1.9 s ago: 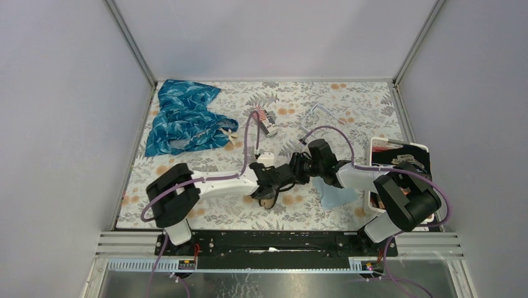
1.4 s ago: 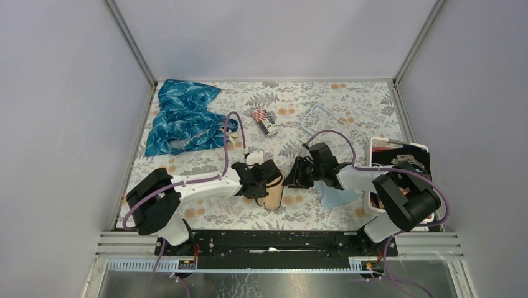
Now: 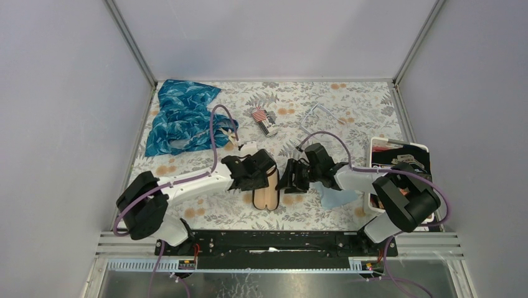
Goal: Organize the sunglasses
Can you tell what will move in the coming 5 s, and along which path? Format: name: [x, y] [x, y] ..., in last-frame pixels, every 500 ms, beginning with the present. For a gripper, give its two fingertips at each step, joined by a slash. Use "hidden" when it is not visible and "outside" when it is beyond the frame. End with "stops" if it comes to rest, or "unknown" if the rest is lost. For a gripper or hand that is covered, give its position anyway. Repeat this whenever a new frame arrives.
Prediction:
black glasses case with tan lining: [266, 189] [267, 183] [263, 172] [256, 162] stops
robot's left gripper: [252, 185]/[264, 183] [249, 180]/[260, 178] [246, 177]/[257, 175] [243, 175]/[254, 172] [248, 165]/[259, 162] [257, 173]/[272, 172] [264, 174]/[279, 173] stops
robot's right gripper: [276, 188]/[284, 191] [275, 186]/[277, 187] [271, 173]/[273, 175] [262, 158]/[272, 166] [290, 142]/[307, 146] [310, 142]/[327, 148] [320, 176]/[329, 180] [312, 182]/[320, 184] [309, 181]/[314, 181] [311, 181]/[317, 181] [310, 176]/[316, 176]

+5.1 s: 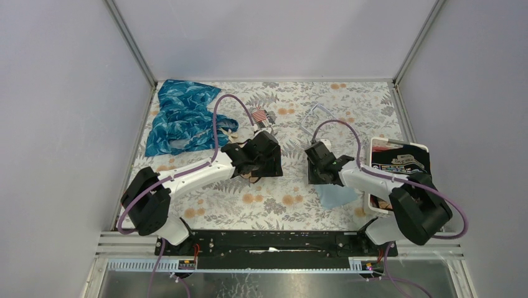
light blue cleaning cloth: [335, 189] [335, 189] [335, 189] [324, 183] [310, 176] [300, 169] stops
robot's left gripper: [268, 174]/[282, 174] [268, 174]/[282, 174] [268, 175]/[282, 174] [267, 175]/[281, 174] [256, 171]/[270, 169] [253, 172]/[269, 170] [278, 187]/[291, 187] [279, 190]/[286, 189] [283, 187]/[287, 185] [282, 183]/[285, 182] [285, 181]/[285, 181]
robot's right gripper: [311, 180]/[316, 180] [312, 180]/[315, 179] [311, 180]/[314, 179] [311, 178]/[311, 178] [291, 162]/[291, 162] [283, 153]/[291, 153] [320, 170]/[328, 172] [316, 176]/[321, 178] stops

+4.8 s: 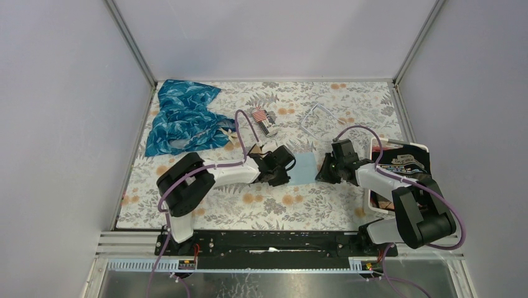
robot's right gripper: [317, 178]/[318, 178] [318, 176]/[324, 178] [317, 178]/[319, 178] [319, 182]/[319, 182] [322, 190]/[322, 190] [320, 183]/[320, 183] [318, 177]/[318, 177] [320, 182]/[320, 182] [318, 177]/[318, 177] stops

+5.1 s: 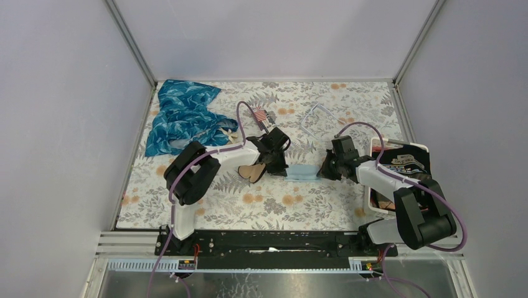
robot's right gripper: [318, 174]/[318, 174] [318, 174]/[318, 174] [318, 173]/[318, 173] [316, 168]/[322, 171] [314, 177]/[317, 178] [314, 178]/[316, 179] [313, 173]/[315, 174] [313, 170]/[316, 172] [314, 175]/[316, 176] [306, 174]/[308, 175] [309, 171]/[315, 173]

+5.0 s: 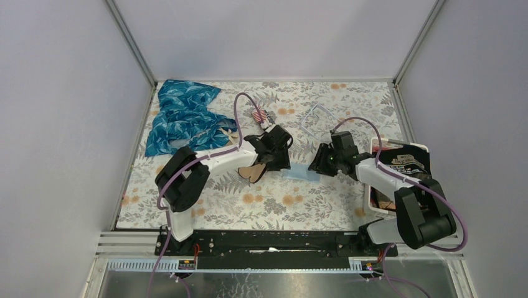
robot's left gripper: [279, 168]/[288, 167] [280, 165]/[289, 164] [279, 170]/[290, 169] [284, 170]/[289, 169] [283, 172]/[290, 171] [281, 172]/[288, 171] [289, 173]/[290, 173] stops

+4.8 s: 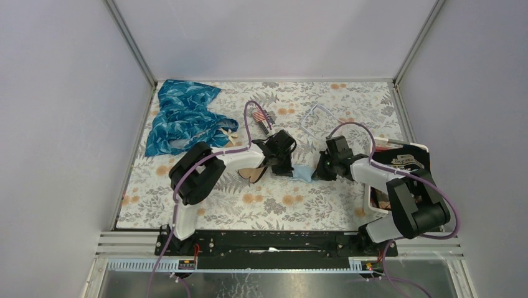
black glasses case with tan lining: [257, 163] [257, 163] [257, 163] [257, 163] [257, 163] [264, 164] [267, 165] stops
light blue cleaning cloth: [302, 173] [298, 168] [291, 160] [269, 156] [261, 160] [266, 166] stops
robot's left gripper: [291, 174]/[291, 174] [289, 169]/[289, 169] [284, 161]/[284, 161] [259, 160]/[259, 160] [252, 171]/[252, 171] [256, 175]/[256, 175] [257, 171]/[257, 171] [254, 169]/[254, 169] [251, 169]/[251, 169] [248, 167]/[249, 167] [250, 165]/[252, 164]
robot's right gripper: [313, 177]/[313, 177] [308, 167]/[308, 167] [301, 160]/[301, 160] [276, 148]/[276, 148] [267, 153]/[267, 153] [275, 164]/[275, 164] [280, 169]/[280, 169] stops

